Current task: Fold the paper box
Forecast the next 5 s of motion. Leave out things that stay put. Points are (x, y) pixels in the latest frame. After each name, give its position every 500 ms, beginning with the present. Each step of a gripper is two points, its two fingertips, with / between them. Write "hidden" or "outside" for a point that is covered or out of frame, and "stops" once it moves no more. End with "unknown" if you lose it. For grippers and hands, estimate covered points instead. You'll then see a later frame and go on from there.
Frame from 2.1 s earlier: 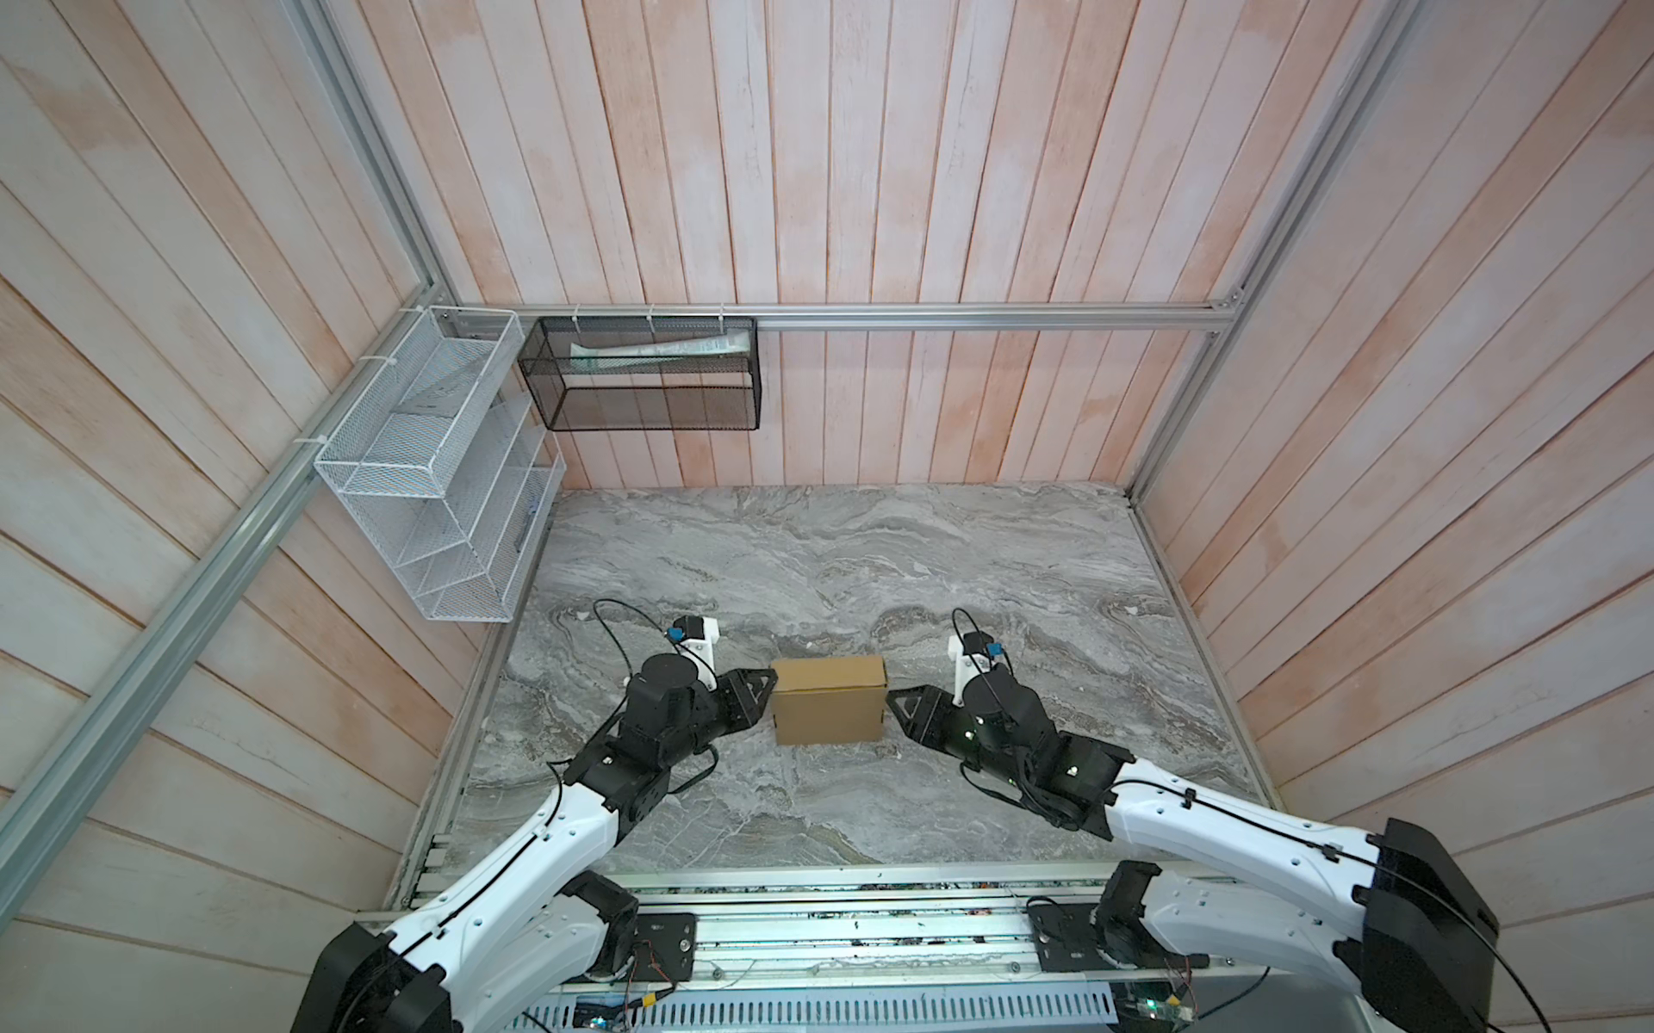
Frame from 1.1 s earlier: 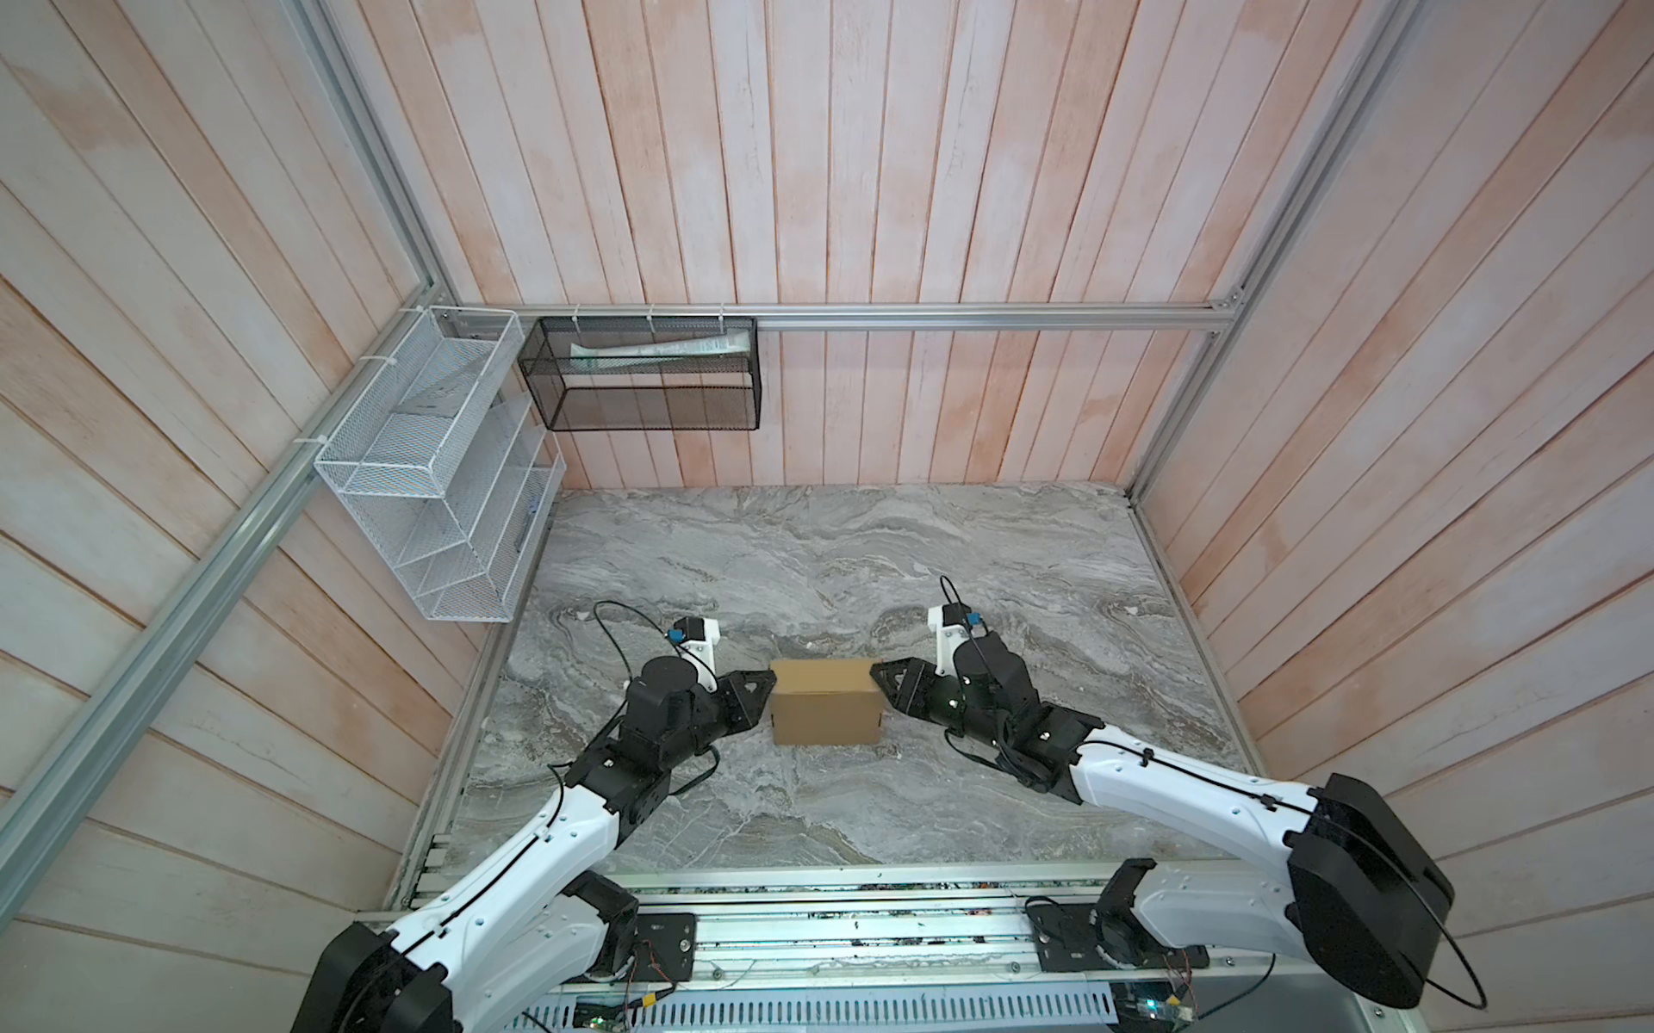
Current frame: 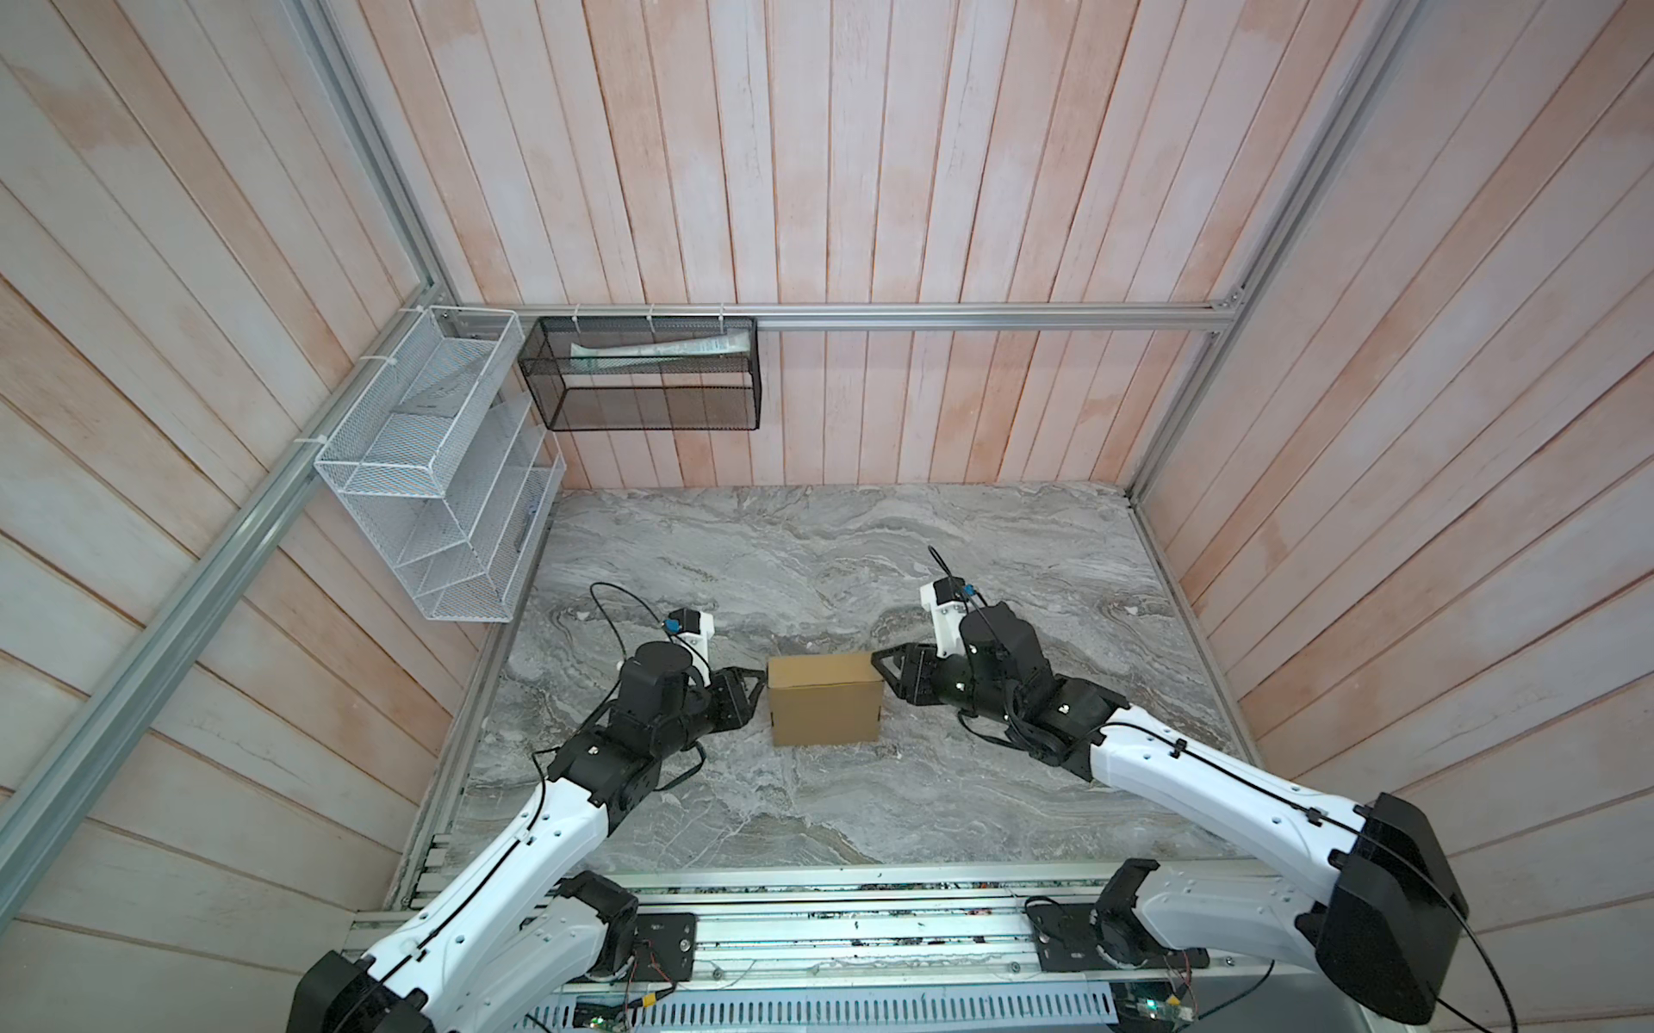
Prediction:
brown cardboard box: (824, 697) (824, 702) (824, 705) (827, 713) (828, 723) (830, 739) stops
robot's left gripper: (745, 681)/(765, 677) (755, 682)/(777, 680) (764, 694)/(782, 693) (762, 719)/(779, 718) (762, 737)/(778, 735) (742, 735)/(769, 731) (693, 692)/(753, 685) (640, 668)/(708, 658) (594, 669)/(666, 652) (578, 688)/(646, 663) (580, 667)/(644, 646)
robot's right gripper: (874, 658)/(892, 659) (868, 673)/(888, 671) (866, 686)/(883, 685) (867, 711)/(883, 709) (871, 734)/(887, 732) (883, 721)/(901, 719) (910, 685)/(956, 684) (949, 663)/(1005, 663) (995, 659)/(1059, 664) (1028, 646)/(1094, 658) (1042, 640)/(1108, 652)

